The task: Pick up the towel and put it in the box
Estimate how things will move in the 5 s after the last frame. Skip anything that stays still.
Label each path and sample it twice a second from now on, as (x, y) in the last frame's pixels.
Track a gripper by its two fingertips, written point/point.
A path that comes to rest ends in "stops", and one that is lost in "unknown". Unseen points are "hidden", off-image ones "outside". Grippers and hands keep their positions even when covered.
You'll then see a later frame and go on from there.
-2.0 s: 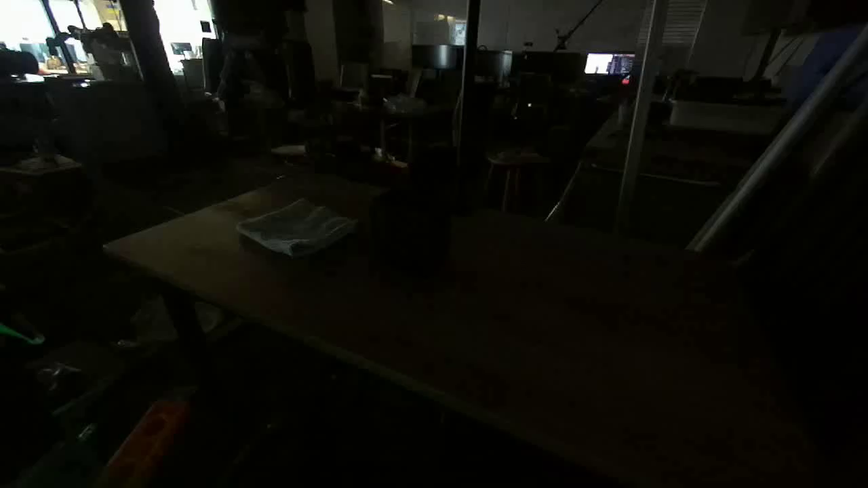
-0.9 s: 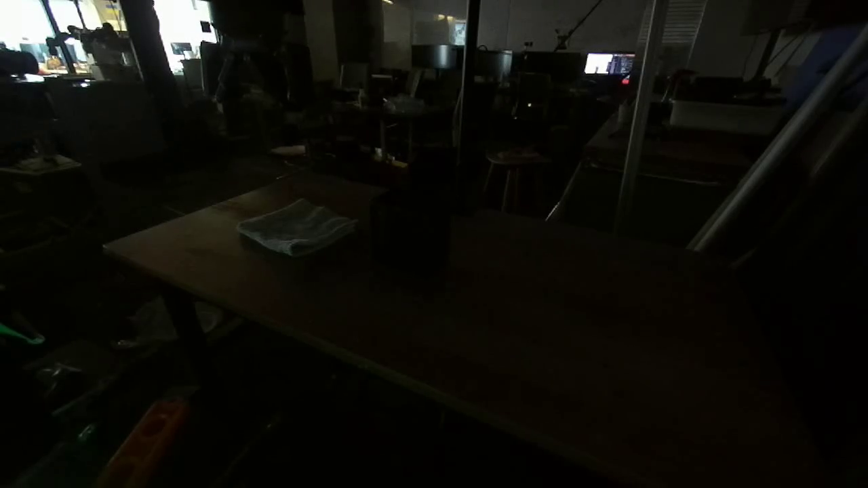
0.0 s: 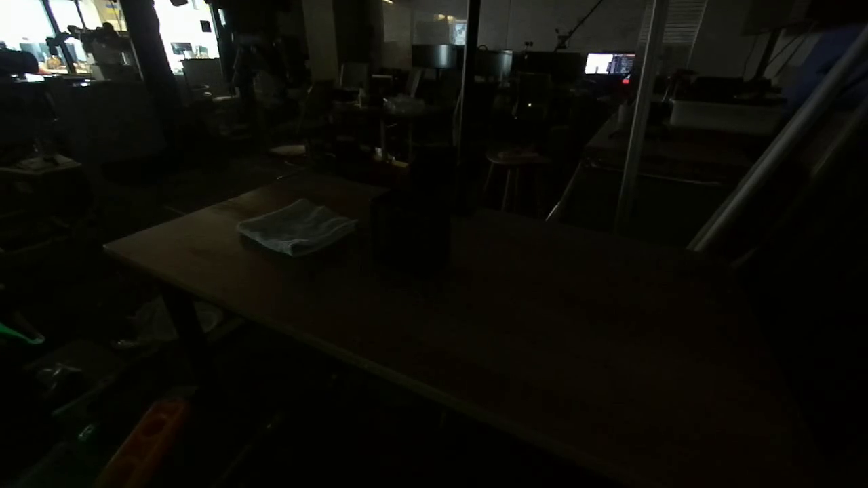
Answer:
light blue towel: (297, 226) (297, 226) (297, 226) (297, 226) (297, 226) (293, 227) (286, 229) (282, 230) (283, 222) (290, 207) (296, 192)
gripper: (294, 114)/(255, 111) (315, 112)/(279, 110) (325, 140)/(292, 136) (315, 172)/(282, 167) (307, 208)/(274, 205) (318, 227)/(284, 226) (303, 234)/(281, 234) (288, 235)/(285, 235) (290, 227)/(285, 227) (295, 209)/(291, 209) (301, 186)/(297, 186)

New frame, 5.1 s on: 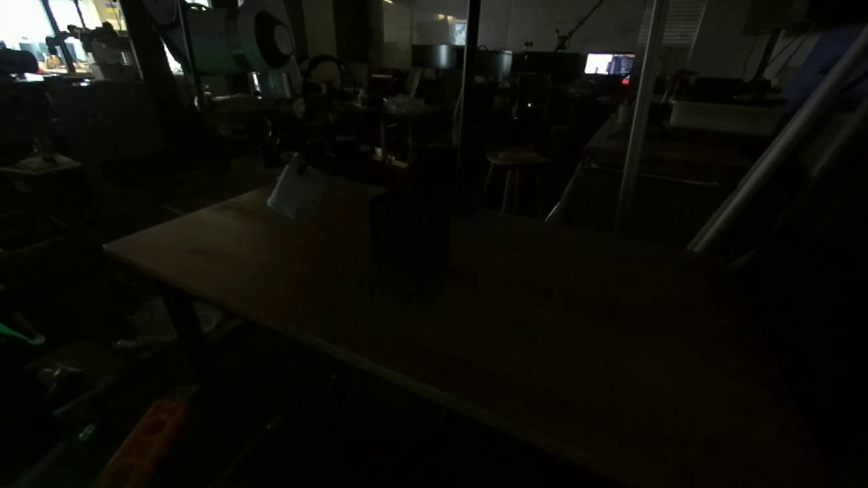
light blue towel: (297, 190) (307, 161) (335, 142) (399, 153) (408, 166) (402, 179) (402, 194) (403, 207) stops
gripper: (303, 183)/(299, 183) (317, 155)/(314, 155) (350, 135)/(346, 136) (417, 144)/(412, 144) (426, 157)/(422, 156) (412, 170)/(408, 169) (409, 187)/(405, 186) (402, 205)/(398, 203) (395, 210)/(392, 208) (397, 212)/(390, 208) (416, 209)/(390, 195)

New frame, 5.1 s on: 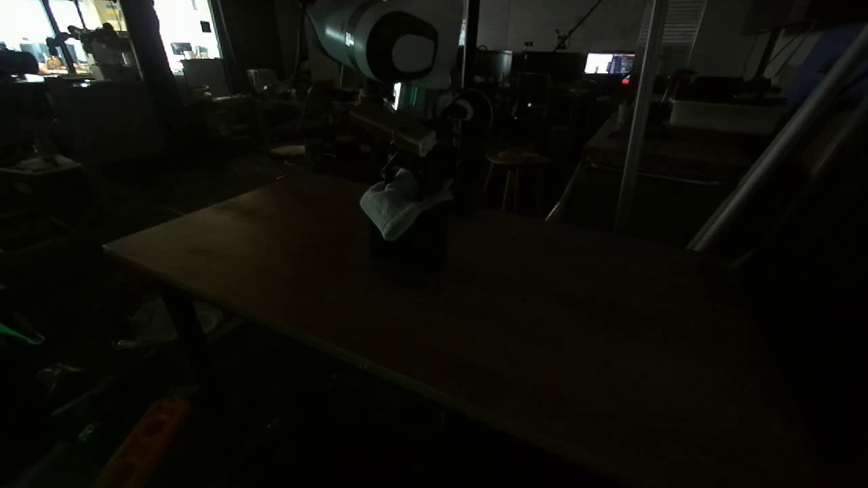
gripper: (419, 207)/(389, 192) (426, 190)/(389, 175) (421, 178)/(392, 169) (410, 173)/(402, 172) (400, 174)/(395, 173) (403, 183)/(397, 182) (401, 194)/(395, 194) (402, 219)/(397, 218) (397, 228)/(391, 227) (395, 228)/(389, 227) (400, 213)/(395, 212)

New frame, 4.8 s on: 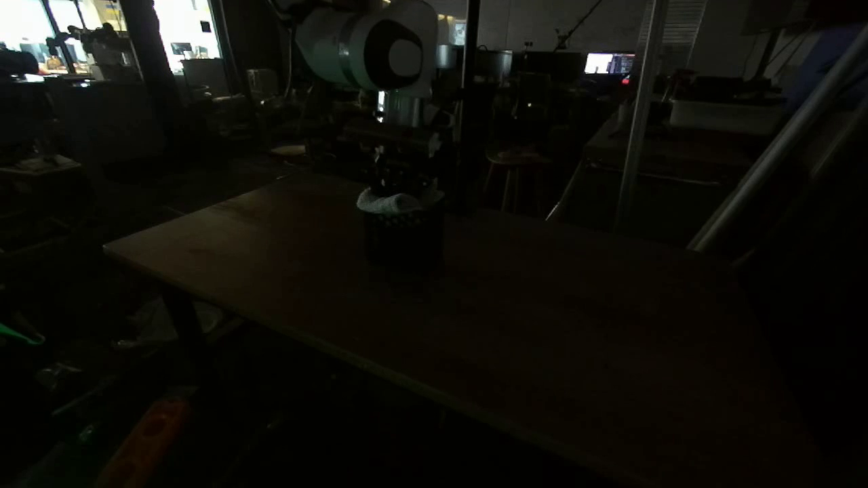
gripper: (396, 222)/(391, 221) (409, 194)/(404, 193) (432, 161)/(426, 161) (443, 140)/(437, 140) (422, 147)/(417, 147) (416, 158)/(411, 158) (405, 174)/(400, 174) (396, 183)/(391, 183) (392, 186)/(387, 186) (396, 193)/(391, 193) (391, 206)/(385, 205)

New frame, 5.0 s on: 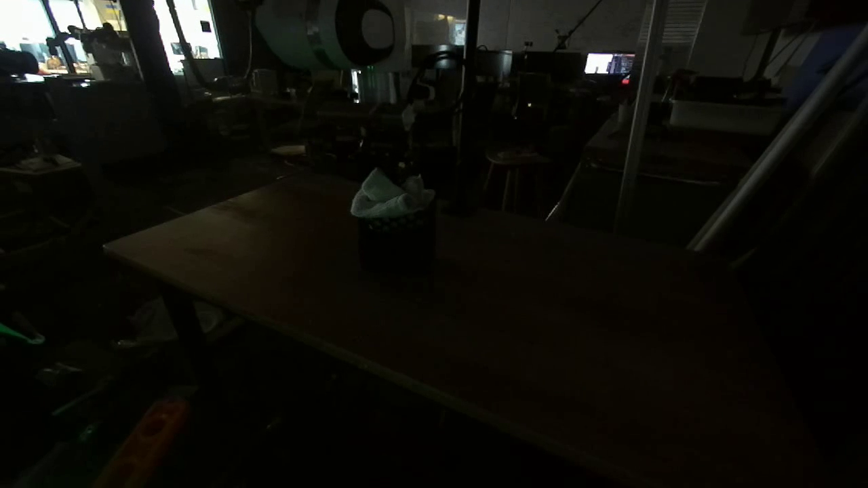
light blue towel: (391, 202) (380, 206) (354, 210) (339, 213) stops
black perforated box: (396, 235) (386, 233) (363, 231) (347, 229) stops
gripper: (391, 206)/(385, 205) (379, 214)/(373, 213) (355, 221)/(349, 220) (342, 225)/(337, 224) (348, 212)/(342, 211) (354, 177)/(349, 177) (343, 170)/(337, 170) (339, 174)/(333, 174) (343, 178)/(338, 177) (348, 193)/(343, 192) (347, 220)/(342, 219)

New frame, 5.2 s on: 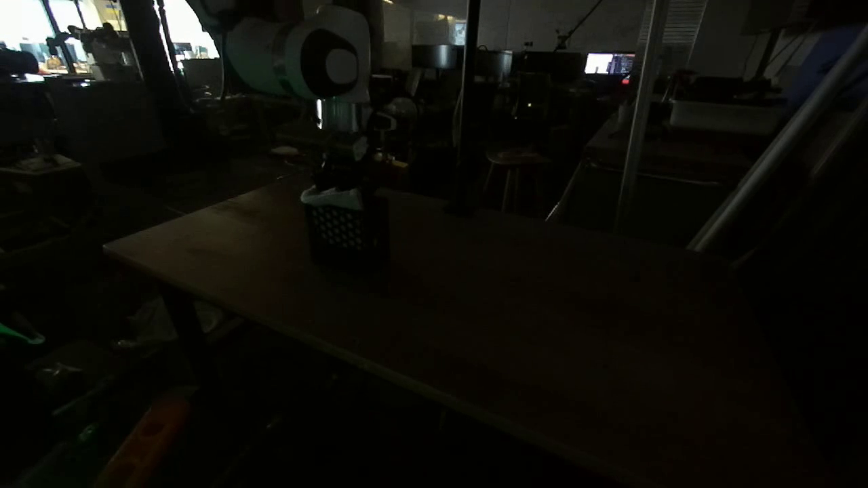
gripper: (348, 225)/(343, 224) (345, 232)/(340, 230) (343, 233)/(339, 232) (349, 215)/(344, 214) (353, 185)/(347, 184) (330, 168)/(325, 168) (315, 167)/(310, 167) (321, 180)/(315, 181) (344, 177)/(316, 180) (361, 177)/(321, 182) (367, 187)/(331, 191)

